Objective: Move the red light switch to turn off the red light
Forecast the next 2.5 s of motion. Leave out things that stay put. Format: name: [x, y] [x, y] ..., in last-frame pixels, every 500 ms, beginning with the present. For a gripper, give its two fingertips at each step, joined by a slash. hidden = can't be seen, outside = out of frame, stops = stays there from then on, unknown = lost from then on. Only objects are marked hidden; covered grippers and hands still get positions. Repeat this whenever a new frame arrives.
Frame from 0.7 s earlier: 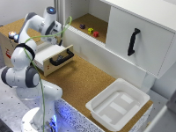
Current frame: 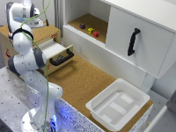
gripper: [34, 27]/[23, 28] [25, 25]/[15, 27] [20, 24]/[10, 27] [16, 23]/[7, 26] [12, 24]/[7, 26] [10, 26]/[9, 26]

